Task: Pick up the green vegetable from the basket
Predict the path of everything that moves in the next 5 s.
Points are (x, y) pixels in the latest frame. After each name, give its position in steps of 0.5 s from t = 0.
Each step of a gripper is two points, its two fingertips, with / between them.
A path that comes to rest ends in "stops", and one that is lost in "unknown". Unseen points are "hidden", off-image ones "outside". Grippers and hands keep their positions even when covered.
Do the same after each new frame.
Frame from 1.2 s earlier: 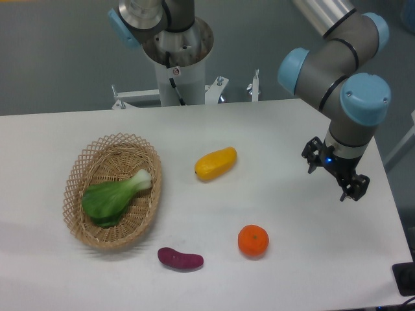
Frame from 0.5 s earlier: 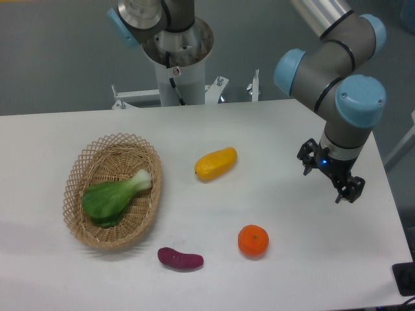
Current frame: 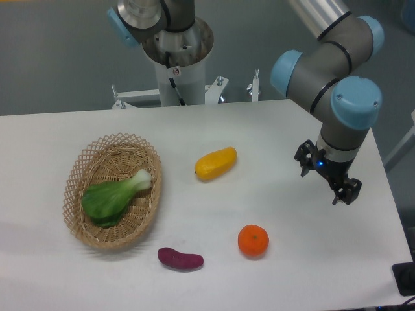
green bok choy: (113, 198) (113, 198) (113, 198) (113, 198) (113, 198) (113, 198) (112, 197) (112, 197) (132, 202) (170, 213) (248, 211)
gripper: (332, 201)/(303, 175) (312, 210)/(282, 184) (240, 215)/(214, 189) (179, 206)/(158, 178) (141, 203)/(122, 177) (140, 198)/(122, 172) (138, 201)/(120, 176) (129, 187)/(129, 187) (132, 190)/(132, 190) (186, 201)/(185, 200) (265, 196)/(264, 195)

